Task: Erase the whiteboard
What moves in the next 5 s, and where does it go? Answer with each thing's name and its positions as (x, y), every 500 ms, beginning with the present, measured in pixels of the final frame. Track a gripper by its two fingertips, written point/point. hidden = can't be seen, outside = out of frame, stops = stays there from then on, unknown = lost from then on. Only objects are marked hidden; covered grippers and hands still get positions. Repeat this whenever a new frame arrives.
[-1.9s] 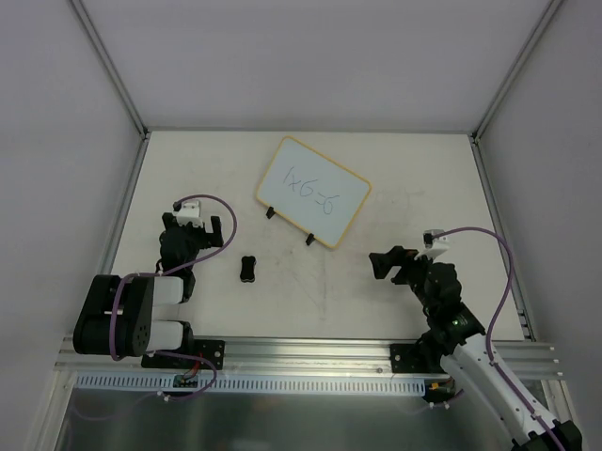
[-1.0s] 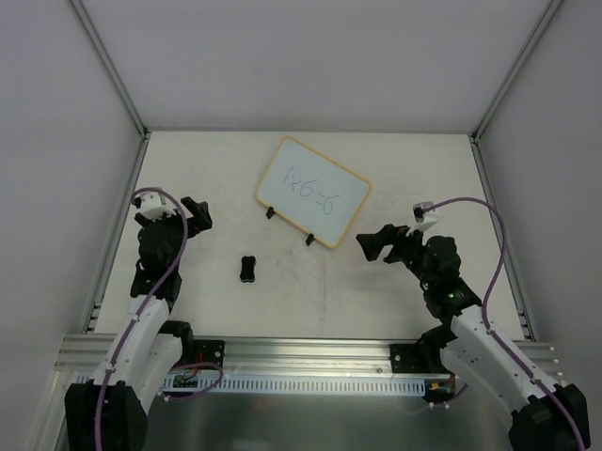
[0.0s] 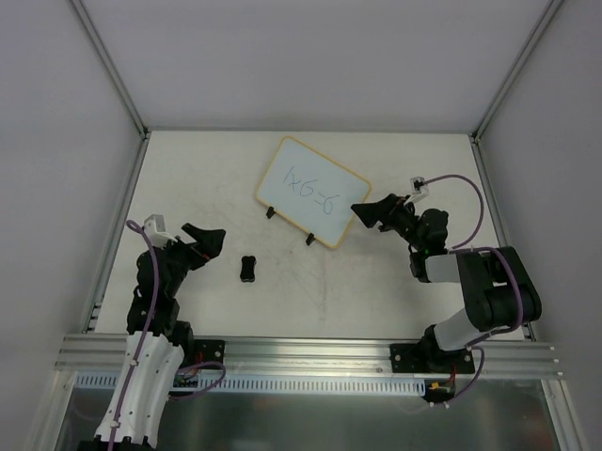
black bone-shaped eraser: (247, 269) (247, 269) (247, 269) (247, 269) (247, 269) (247, 269) (247, 269) (246, 268) (247, 262) (269, 210) (279, 176)
left gripper: (186, 225)/(223, 231) (198, 232)/(231, 247) (206, 234)/(232, 233) (212, 231)/(236, 231) (222, 230)/(244, 230) (234, 233)/(254, 233) (241, 233)/(257, 234) (243, 225)/(254, 225) (244, 219)/(256, 220) (264, 175)/(275, 176) (271, 143)/(282, 143)
right gripper: (352, 207)/(379, 229) (346, 210)/(371, 227) (344, 208)/(354, 214) (344, 207)/(347, 210) stops

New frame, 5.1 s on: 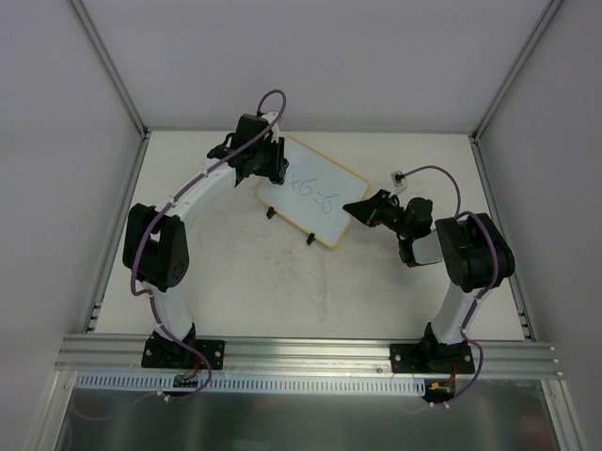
black bone-shaped eraser: (280, 171) (291, 168) (295, 164) (294, 166) (283, 188) (279, 193) (269, 183) (284, 187) (297, 193) (322, 209) (339, 223)
left gripper: (272, 137)/(282, 138) (281, 133)/(292, 134) (287, 132)/(297, 133) (286, 134)/(296, 135) (275, 157)/(285, 158) (267, 161)/(277, 162) (255, 151)/(265, 151) (274, 155)/(285, 156) (287, 162)/(297, 163) (314, 178)/(324, 179) (331, 191)/(341, 192)

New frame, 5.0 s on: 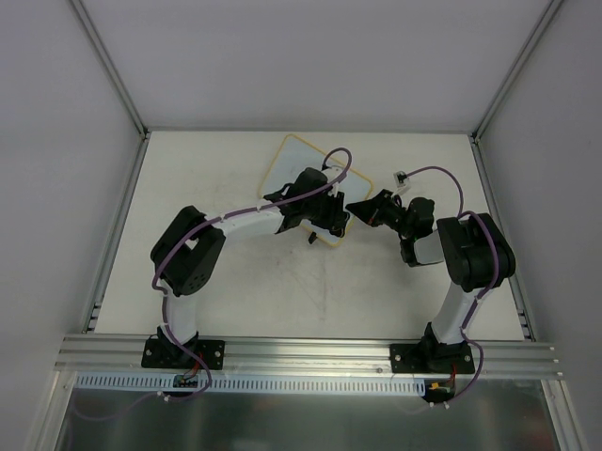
black bone-shaped eraser: (340, 224) (319, 209) (278, 173) (281, 171) (308, 183) (336, 202) (339, 206) (275, 176) (278, 165) (283, 166) (296, 169)
left gripper: (331, 191)/(341, 193) (303, 174)/(314, 174) (261, 142)/(272, 141) (264, 139)/(275, 139) (296, 151)/(307, 152) (325, 170)/(335, 171) (325, 173)/(335, 174) (256, 145)/(266, 144) (259, 133)/(270, 133) (266, 134)/(277, 134) (283, 137)/(293, 138)

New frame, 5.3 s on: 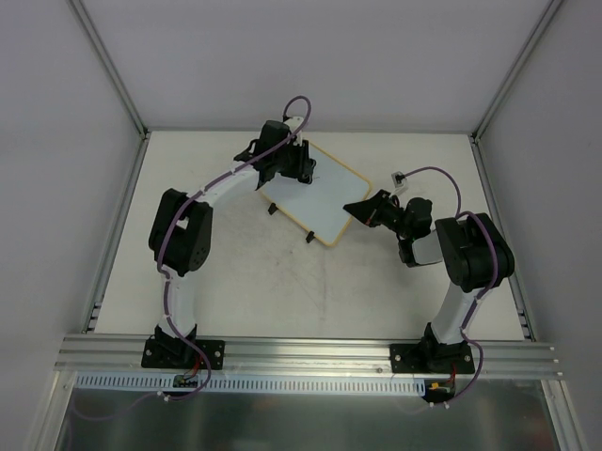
black bone-shaped eraser: (307, 171) (318, 177) (325, 181) (313, 179) (323, 183) (333, 190) (333, 197) (298, 207) (259, 240) (240, 259) (239, 259)
left gripper: (295, 140)/(306, 141) (306, 144)/(316, 146) (311, 148)/(323, 150) (304, 149)/(314, 150) (318, 155)/(328, 157) (329, 163)/(339, 166) (330, 171)/(340, 173) (291, 177)/(301, 178) (248, 206)/(258, 205) (230, 221)/(243, 220) (227, 220)/(244, 219)

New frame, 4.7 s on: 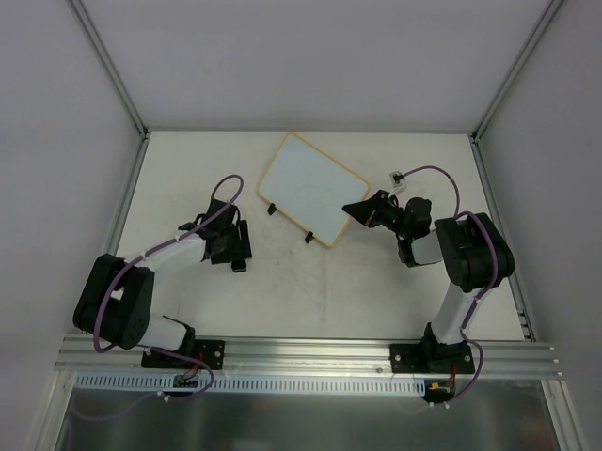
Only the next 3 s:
left gripper: (230, 221)/(244, 220) (224, 220)/(242, 219) (216, 219)/(237, 217) (203, 218)/(227, 214) (192, 225)/(216, 219) (193, 233)/(217, 228) (193, 233)/(217, 228)
right gripper: (342, 206)/(344, 210) (341, 208)/(349, 215) (344, 210)/(364, 224) (354, 213)/(383, 235) (378, 221)/(404, 252) (385, 254)/(406, 281) (385, 254)/(406, 281)

